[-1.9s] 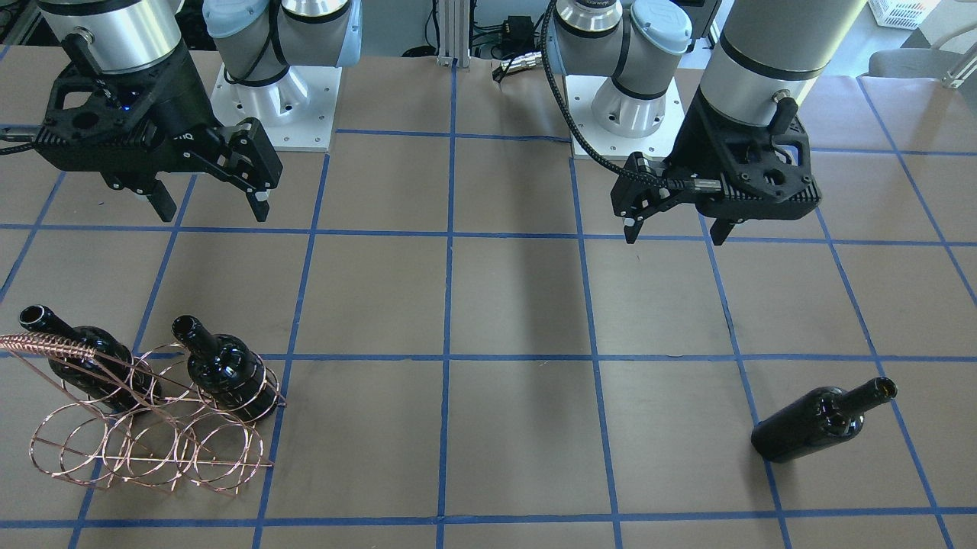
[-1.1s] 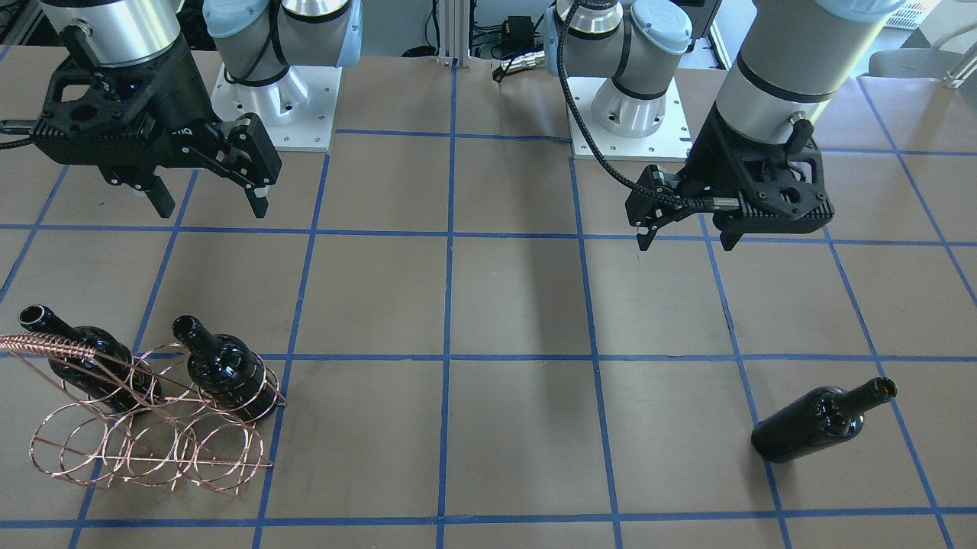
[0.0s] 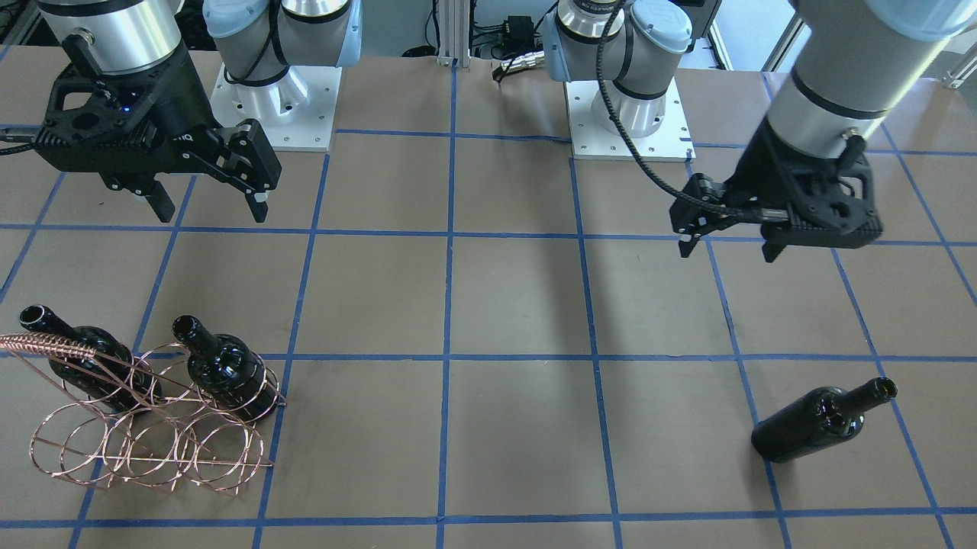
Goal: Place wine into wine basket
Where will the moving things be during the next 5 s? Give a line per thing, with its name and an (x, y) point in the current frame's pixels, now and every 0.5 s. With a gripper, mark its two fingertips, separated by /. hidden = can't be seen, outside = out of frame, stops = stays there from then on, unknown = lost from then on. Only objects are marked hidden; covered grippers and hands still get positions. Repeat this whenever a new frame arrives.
dark wine bottle: (817, 422) (817, 422) (817, 422) (817, 422) (817, 422) (817, 422) (817, 422) (815, 422) (813, 422) (755, 403) (670, 374)
robot's left gripper: (754, 256)/(678, 253) (900, 298)/(819, 284) (931, 365)/(849, 346) (935, 401)/(861, 386) (926, 406)/(860, 396) (918, 409)/(856, 403) (910, 412)/(852, 407) (897, 414)/(860, 411) (886, 417)/(860, 415) (876, 413)/(852, 410) (719, 357)/(691, 357)
robot's right gripper: (253, 214)/(162, 212) (254, 218)/(164, 216) (257, 219)/(168, 217) (259, 219)/(170, 218) (259, 219)/(170, 218) (259, 219)/(170, 217) (262, 208)/(174, 207) (270, 188)/(185, 186) stops

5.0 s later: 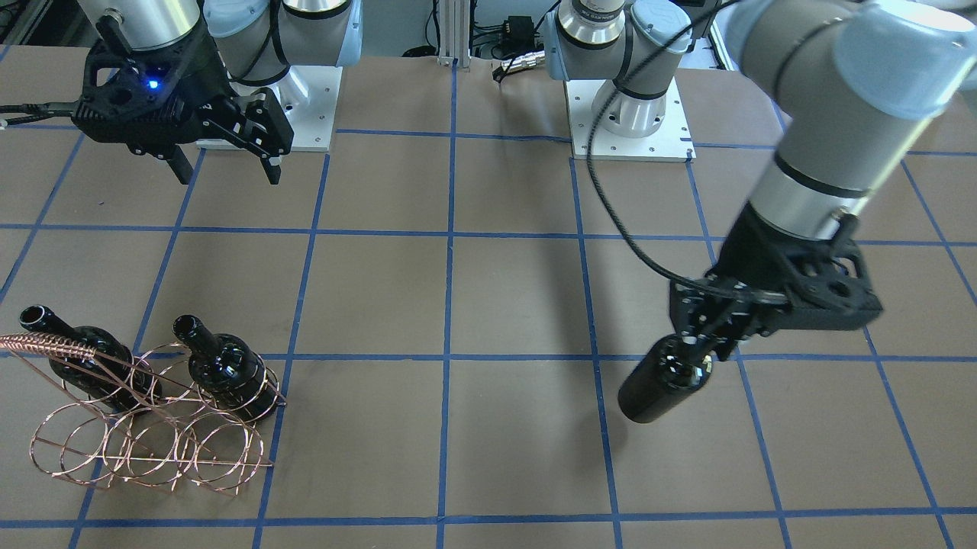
dark wine bottle: (670, 374) (599, 336) (527, 298) (472, 269) stops
robot's left gripper: (719, 357)/(691, 357) (554, 277)/(528, 278) (497, 238)/(473, 239) (484, 247)/(460, 248) (485, 249)/(461, 250) (483, 257)/(459, 258) (482, 258)/(459, 259) (482, 258)/(459, 260) (492, 256)/(450, 259) (504, 259)/(454, 262) (594, 268)/(520, 268)

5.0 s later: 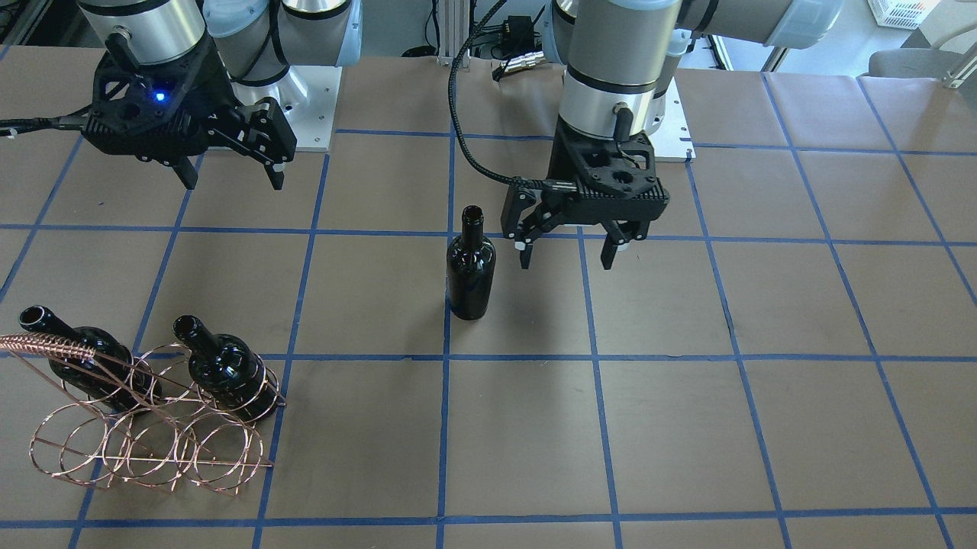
dark wine bottle: (470, 273) (470, 273) (470, 273) (470, 273) (470, 273) (467, 273) (462, 274) (456, 274) (405, 260) (307, 231) (210, 202)
robot's left gripper: (594, 268)/(520, 268) (667, 247)/(592, 241) (678, 243)/(604, 235) (678, 242)/(604, 234) (678, 242)/(605, 235) stops
robot's right gripper: (272, 188)/(190, 185) (330, 199)/(247, 202) (427, 227)/(351, 236) (485, 224)/(417, 234) (495, 229)/(432, 239) (489, 233)/(433, 242) (480, 241)/(452, 246) (472, 241)/(449, 245) (398, 194)/(372, 197) (275, 120)/(242, 121) (184, 101)/(147, 102)

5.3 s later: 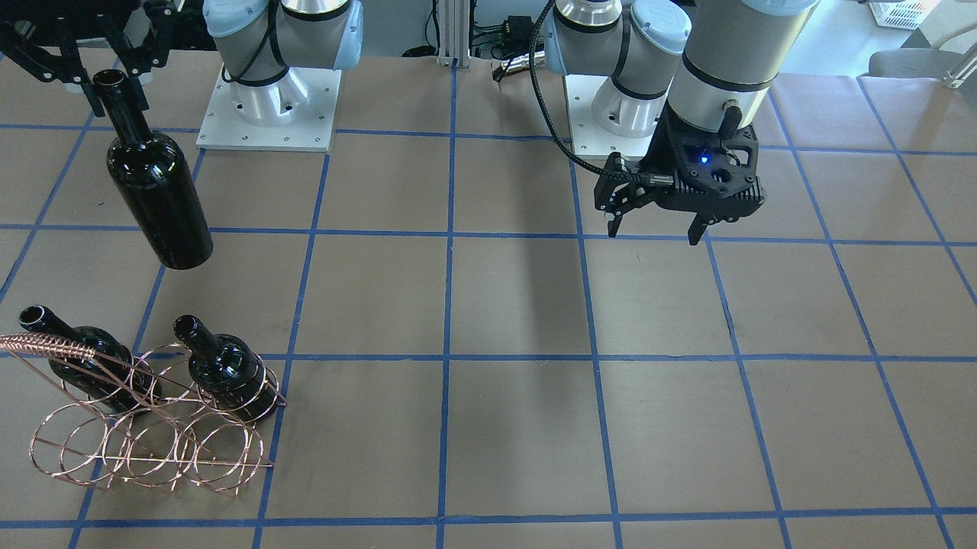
dark wine bottle: (156, 186) (136, 217) (117, 249) (115, 280) (112, 311) (110, 342) (113, 345) (116, 347) (119, 346) (123, 345) (130, 349)
robot's right gripper: (139, 100)/(100, 103) (96, 122)/(57, 131) (65, 162)/(25, 174) (42, 217)/(1, 231) (38, 255)/outside (44, 275)/(5, 291) (48, 287)/(9, 304) (60, 289)/(22, 307) (65, 269)/(28, 286) (63, 279)/(27, 297) (63, 302)/(27, 321)

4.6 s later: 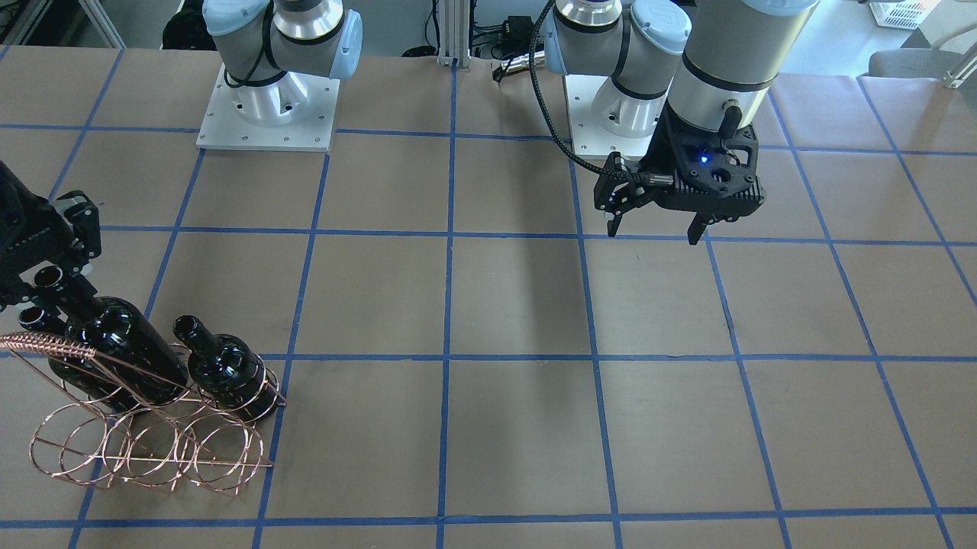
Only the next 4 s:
dark wine bottle: (124, 345) (131, 350) (139, 355) (149, 360) (159, 364) (166, 368) stops
robot's right gripper: (63, 283)/(26, 301) (64, 304)/(28, 323) (80, 306)/(46, 325) (90, 297)/(32, 330) (93, 250)/outside (111, 179)/outside (202, 165)/(107, 161) (228, 161)/(137, 159) (227, 164)/(135, 162)

